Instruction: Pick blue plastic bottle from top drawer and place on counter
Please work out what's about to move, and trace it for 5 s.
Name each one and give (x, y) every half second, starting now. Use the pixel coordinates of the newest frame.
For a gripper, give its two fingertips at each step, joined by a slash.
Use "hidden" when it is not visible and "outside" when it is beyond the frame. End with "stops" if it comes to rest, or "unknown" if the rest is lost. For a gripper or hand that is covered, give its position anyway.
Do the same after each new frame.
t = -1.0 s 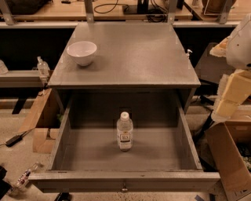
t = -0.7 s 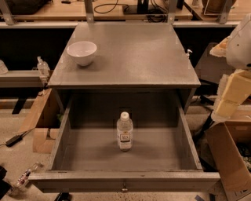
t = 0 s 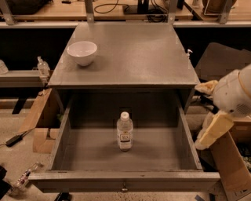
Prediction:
clear plastic bottle with white cap: (125, 132) (125, 132) (125, 132) (125, 132) (125, 132) (124, 132) (120, 138) (115, 141) (110, 133) (124, 101) (134, 65)
robot gripper with yellow fingers: (198, 146)/(195, 87) (176, 154)/(179, 101) (162, 149)/(168, 100) (149, 144)/(158, 99) (136, 140)/(144, 100) (122, 141)/(129, 108) (116, 147)/(121, 123) (112, 148)/(117, 129) (108, 141)/(113, 122) (123, 110)/(128, 90) (133, 73)/(138, 54)

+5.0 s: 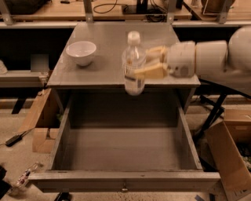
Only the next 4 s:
clear plastic bottle with white cap: (134, 65) (134, 40) (129, 24) (136, 29) (137, 36) (136, 39) (136, 39) stops
robot gripper with yellow fingers: (133, 73)/(138, 54) (132, 46)/(137, 31) (127, 27)/(131, 16) (132, 31)/(136, 22) (133, 40)/(136, 31) (131, 46)/(136, 37) (131, 45)/(135, 36) (130, 47)/(137, 35) (130, 52)/(140, 32)

